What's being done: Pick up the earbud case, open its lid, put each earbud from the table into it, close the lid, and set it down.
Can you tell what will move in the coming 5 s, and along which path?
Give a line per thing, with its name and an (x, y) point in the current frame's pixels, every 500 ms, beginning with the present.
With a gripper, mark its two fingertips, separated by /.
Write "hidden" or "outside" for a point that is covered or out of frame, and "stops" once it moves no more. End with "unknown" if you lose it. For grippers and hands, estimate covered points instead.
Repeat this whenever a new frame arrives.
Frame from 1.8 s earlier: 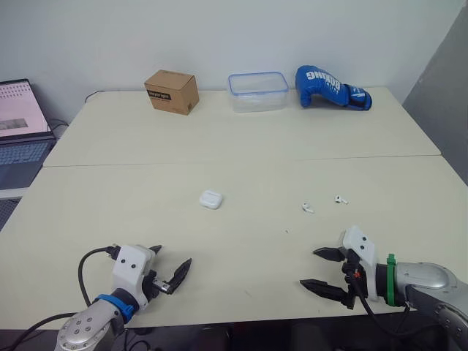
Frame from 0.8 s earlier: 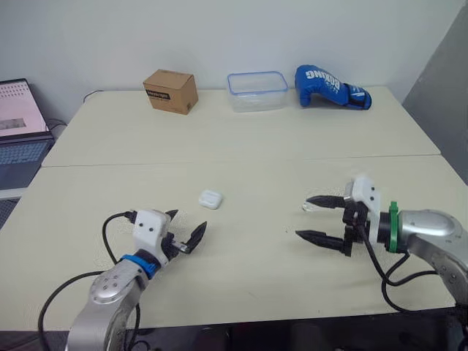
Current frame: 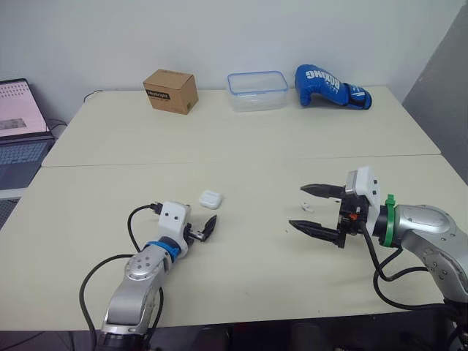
white earbud case: (211, 200) (213, 199) (214, 199) (214, 199) (215, 197) (232, 190) (249, 184) (258, 185) (260, 187) (263, 187) (266, 197)
left gripper: (189, 206)/(216, 214) (200, 200)/(227, 207) (202, 198)/(225, 204) (204, 196)/(224, 202) (206, 190)/(223, 204) (226, 180)/(237, 202) (247, 170)/(250, 200) (257, 169)/(258, 201) (260, 171)/(263, 203) (262, 171)/(264, 203) (236, 185)/(240, 217)
right gripper: (300, 188)/(288, 221) (301, 189)/(288, 221) (302, 190)/(290, 222) (303, 190)/(291, 221) (297, 186)/(286, 214) (281, 189)/(272, 207) (264, 193)/(259, 201) (255, 194)/(250, 195) (252, 194)/(247, 194) (255, 195)/(251, 195) (262, 201)/(257, 207)

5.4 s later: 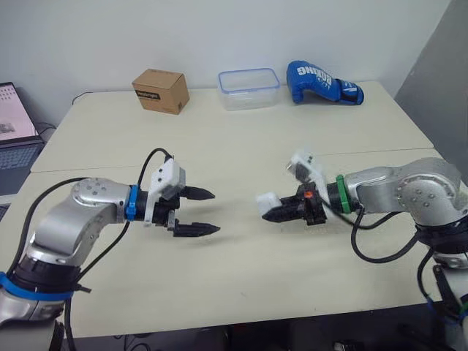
white earbud case: (269, 205) (258, 225) (245, 217) (239, 214) (237, 212) (237, 212) (235, 207) (236, 202) (240, 199) (244, 196) (247, 194)
left gripper: (215, 197)/(220, 228) (227, 206)/(228, 227) (234, 211)/(235, 229) (234, 208)/(237, 222) (235, 205)/(240, 220) (235, 205)/(240, 220) (234, 203)/(237, 217) (235, 200)/(239, 213) (238, 198)/(243, 210) (242, 195)/(246, 207) (245, 193)/(249, 205)
right gripper: (268, 205)/(262, 217) (263, 223)/(260, 236) (250, 215)/(248, 226) (243, 212)/(242, 222) (241, 209)/(240, 223) (241, 206)/(239, 226) (252, 200)/(251, 222) (257, 185)/(253, 206) (255, 179)/(248, 198) (254, 181)/(247, 199) (253, 184)/(245, 201)

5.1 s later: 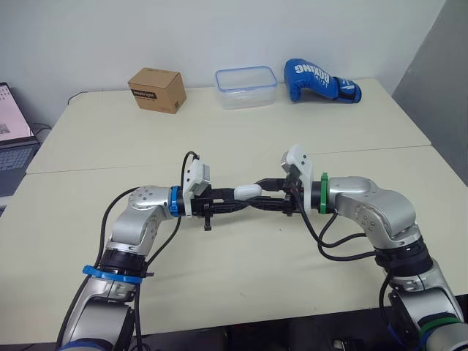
white earbud case: (248, 193) (246, 203) (245, 187) (245, 183) (246, 184) (246, 185) (248, 186) (249, 187) (250, 187) (249, 184) (247, 181)
white earbud: hidden (301, 205) (301, 205) (301, 205) hidden hidden hidden hidden (319, 216) hidden hidden
left gripper: (246, 192)/(250, 204) (244, 204)/(249, 216) (244, 190)/(249, 200) (245, 186)/(249, 195) (246, 189)/(250, 197) (246, 189)/(250, 198) (247, 189)/(251, 199) (248, 190)/(252, 199) (249, 190)/(253, 199) (248, 187)/(252, 197) (246, 184)/(251, 194)
right gripper: (253, 184)/(245, 201) (256, 172)/(247, 188) (265, 167)/(257, 183) (299, 183)/(294, 200) (299, 197)/(293, 214) (300, 199)/(297, 211) (306, 204)/(304, 215) (313, 209)/(312, 218) (318, 213)/(317, 221) stops

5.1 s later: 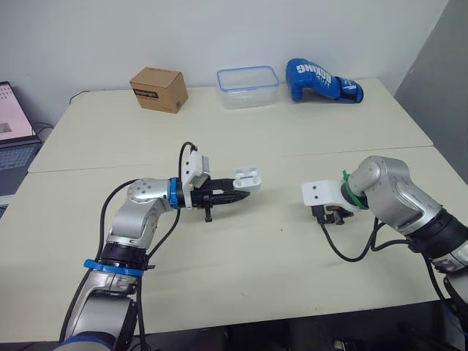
white earbud case: (247, 181) (245, 181) (244, 181) (241, 180) (240, 178) (242, 174) (244, 170) (242, 166) (243, 164) (243, 162) (242, 159)
white earbud: hidden hidden hidden hidden (265, 173) (257, 150) (238, 157) stops
left gripper: (246, 184)/(251, 194) (243, 184)/(248, 194) (242, 184)/(247, 195) (240, 183)/(245, 193) (239, 181)/(244, 189) (241, 178)/(246, 186) (244, 173)/(249, 182) (241, 170)/(246, 179) (242, 169)/(247, 178) (242, 168)/(247, 176) (241, 165)/(246, 174)
right gripper: (317, 211)/(318, 223) (317, 211)/(318, 224) (316, 214)/(317, 222) (302, 203)/(301, 209) (264, 171)/(260, 177) (259, 148)/(252, 151) (239, 154)/(231, 159) (238, 151)/(230, 156) (237, 154)/(229, 159) (237, 154)/(226, 161) (238, 153)/(222, 162)

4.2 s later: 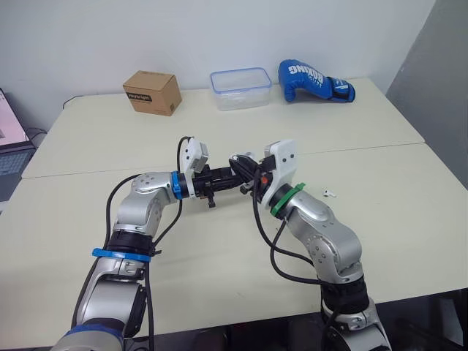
white earbud case: (243, 164) (242, 161) (242, 158) (243, 155) (242, 164) (242, 175) (244, 178) stops
white earbud: (235, 158) (235, 158) (235, 157) (235, 157) (234, 165) (235, 177) (236, 180) stops
white earbud: (329, 194) (329, 194) (329, 194) (329, 194) (329, 194) (329, 194) hidden hidden hidden hidden (325, 226)
left gripper: (242, 169)/(247, 178) (241, 167)/(246, 175) (241, 164)/(246, 173) (241, 161)/(246, 170) (240, 168)/(246, 177) (241, 179)/(247, 189) (243, 182)/(249, 192) stops
right gripper: (237, 155)/(229, 160) (238, 154)/(225, 161) (238, 152)/(220, 162) (249, 147)/(232, 156) (294, 150)/(286, 166) (325, 184)/(324, 200) (328, 186)/(327, 201) (327, 188)/(327, 200) (327, 190)/(327, 197) (329, 200)/(329, 206) (324, 220)/(326, 227)

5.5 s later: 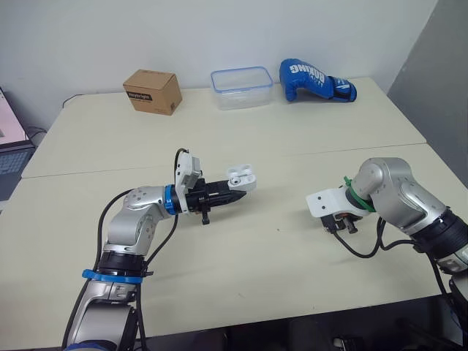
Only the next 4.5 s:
white earbud: (326, 229) hidden hidden hidden hidden (269, 156) (255, 158) (250, 163) (248, 166) (247, 168)
right gripper: (325, 223)/(328, 230) (322, 226)/(325, 233) (322, 229)/(325, 236) (321, 230)/(324, 237) (302, 202)/(302, 209) (279, 166)/(274, 173) (256, 154)/(249, 160) (251, 158)/(245, 165) (249, 161)/(243, 168) (248, 162)/(242, 169)

